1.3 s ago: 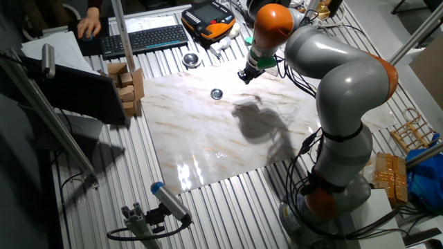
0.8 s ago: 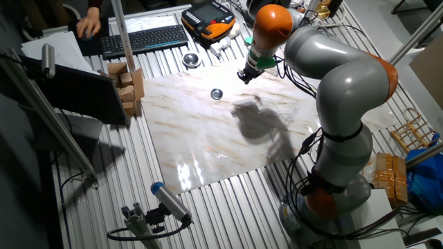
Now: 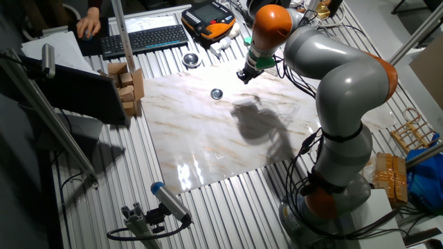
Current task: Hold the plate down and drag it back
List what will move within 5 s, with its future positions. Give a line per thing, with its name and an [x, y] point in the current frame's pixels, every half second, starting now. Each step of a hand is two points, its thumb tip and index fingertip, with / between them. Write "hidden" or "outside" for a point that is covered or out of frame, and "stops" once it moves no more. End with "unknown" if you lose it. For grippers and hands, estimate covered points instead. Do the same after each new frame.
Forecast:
human hand: [93, 35]/[87, 37] [93, 35]/[87, 37] [93, 35]/[86, 37] [93, 35]/[86, 37] [93, 35]/[87, 37] [93, 35]/[88, 37] [93, 35]/[88, 37] [93, 35]/[88, 37] [94, 34]/[88, 36] [109, 31]/[103, 34] [153, 25]/[152, 31]

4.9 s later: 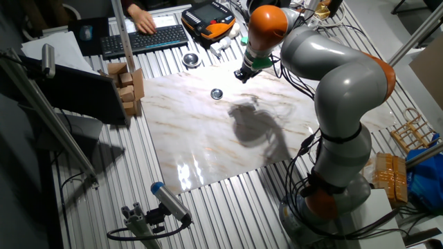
human hand: [155, 27]/[154, 33] [147, 16]/[143, 26] [97, 35]/[90, 36] [93, 36]/[87, 37] [93, 36]/[87, 37] [93, 36]/[87, 37] [93, 36]/[86, 37] [104, 34]/[97, 36] [130, 30]/[126, 34] [155, 27]/[155, 32] [171, 24]/[172, 30]

